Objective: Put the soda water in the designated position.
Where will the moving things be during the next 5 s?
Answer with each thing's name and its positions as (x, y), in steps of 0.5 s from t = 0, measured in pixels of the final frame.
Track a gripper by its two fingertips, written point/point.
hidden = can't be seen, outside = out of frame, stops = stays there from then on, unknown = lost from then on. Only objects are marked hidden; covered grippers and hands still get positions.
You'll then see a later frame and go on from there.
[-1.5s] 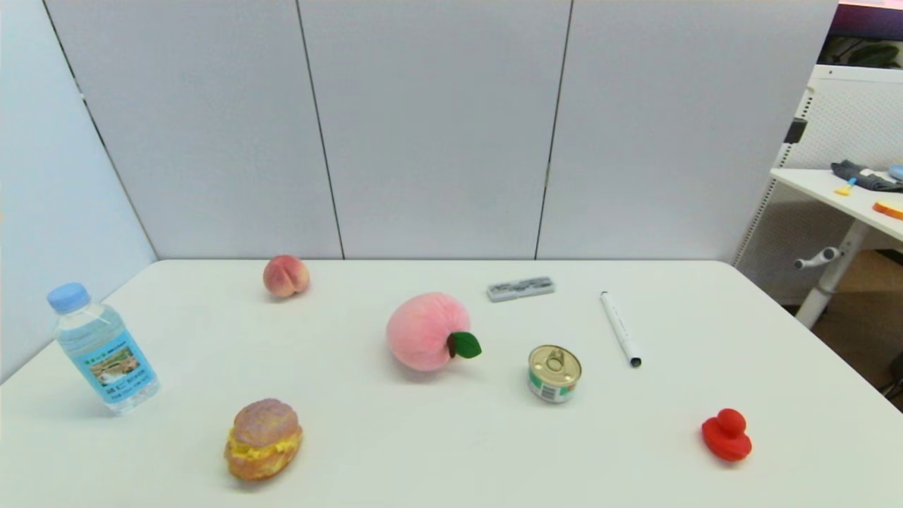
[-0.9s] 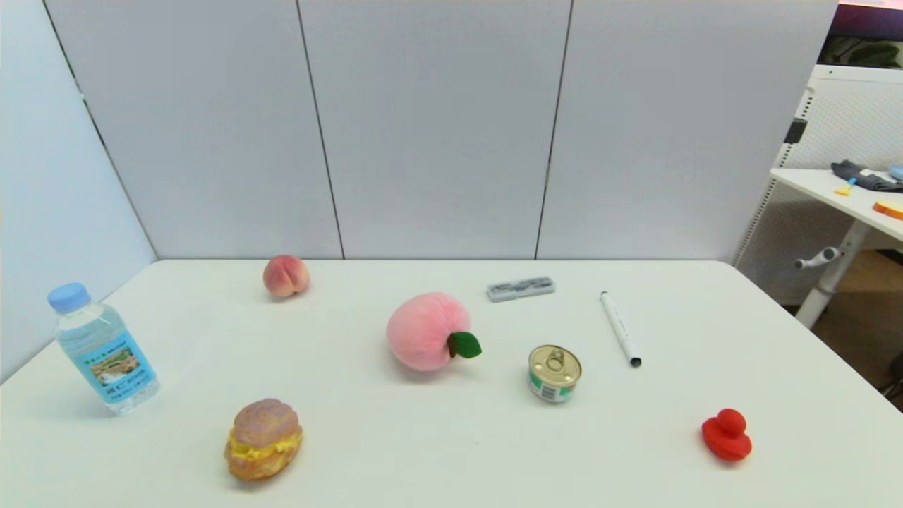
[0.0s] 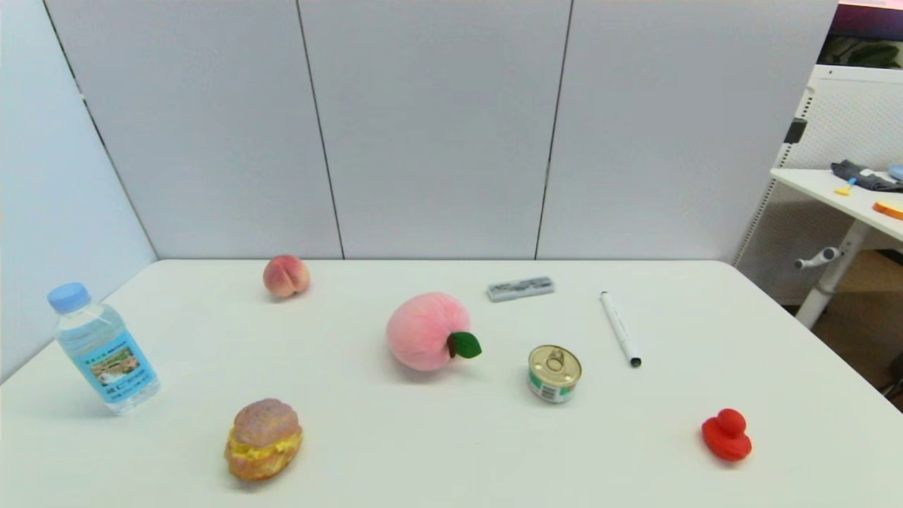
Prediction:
robot's left gripper: outside outside outside outside outside/(44, 344) outside/(86, 369) (1, 362)/(105, 367) (11, 349)/(109, 353) (27, 341)/(118, 342) (41, 338)/(127, 339) (46, 327)/(128, 327)

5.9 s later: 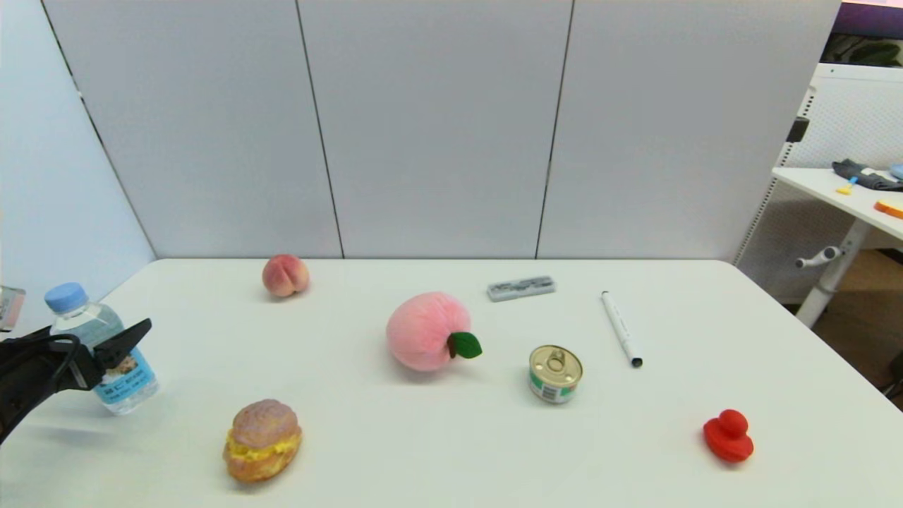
clear water bottle with blue cap and label: (104, 353) (101, 341) (115, 316) (183, 273) (247, 263) (294, 265) (289, 280) (272, 300) (273, 323) (275, 336) (277, 336)
robot's left gripper: (58, 326)/(137, 327) (77, 326)/(118, 327) (102, 297)/(138, 300) (171, 244)/(206, 249) (231, 245)/(268, 250) (315, 233)/(334, 246) (305, 246)/(313, 261) (288, 269)/(294, 284) (293, 292)/(297, 309) (296, 313)/(298, 334) (299, 319)/(298, 341)

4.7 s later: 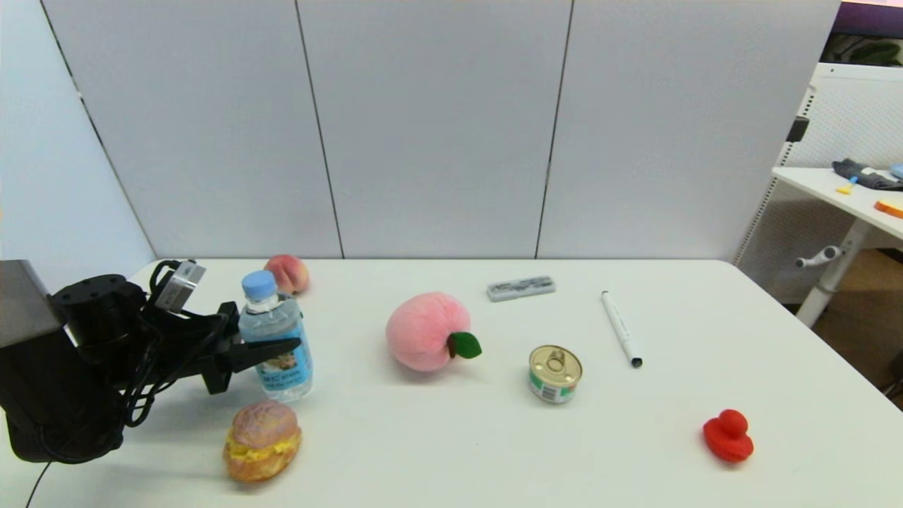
robot's left gripper: (299, 321)/(298, 344) (299, 314)/(298, 336) (299, 311)/(298, 340) (297, 298)/(295, 339) (233, 198)/(216, 228) outside outside outside outside outside outside

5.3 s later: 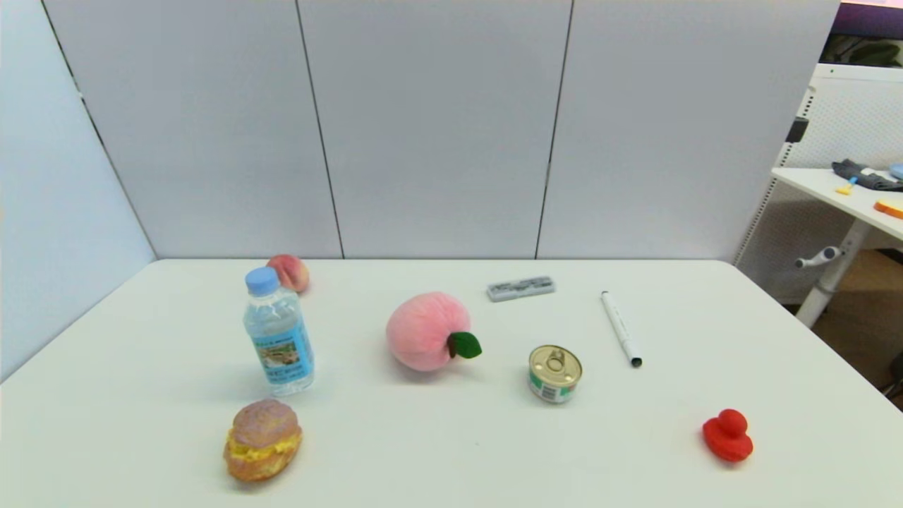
robot's left gripper: outside outside outside (98, 66)/outside (99, 354)/(156, 236) outside outside/(48, 105) outside/(40, 331) outside outside outside

